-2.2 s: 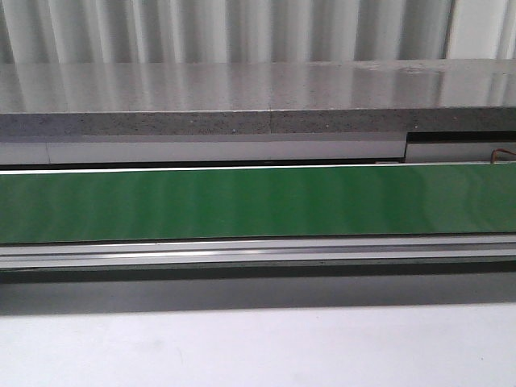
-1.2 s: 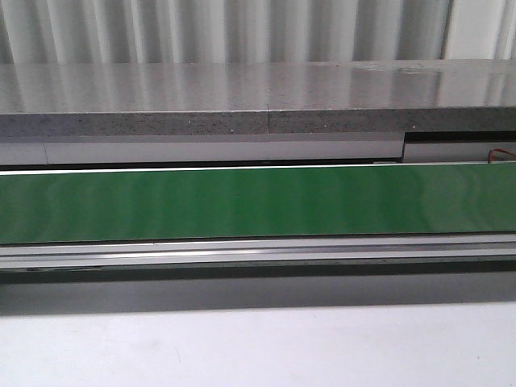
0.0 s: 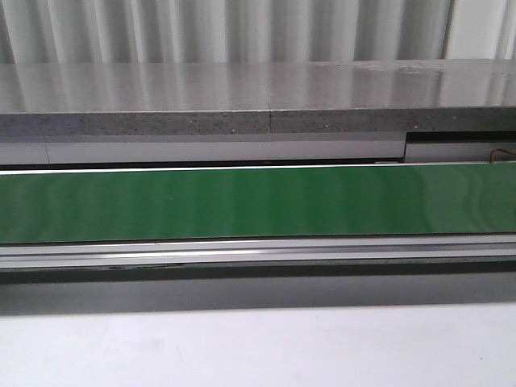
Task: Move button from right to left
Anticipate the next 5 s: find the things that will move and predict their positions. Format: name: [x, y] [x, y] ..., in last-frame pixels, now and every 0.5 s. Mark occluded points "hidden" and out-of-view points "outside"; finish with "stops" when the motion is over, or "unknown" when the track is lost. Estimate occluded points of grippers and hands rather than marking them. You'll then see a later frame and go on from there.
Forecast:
yellow push button with blue base: hidden hidden [513, 164] [497, 175] [470, 179] [443, 179] [416, 180] [387, 181] [358, 181] [330, 182] [301, 183]

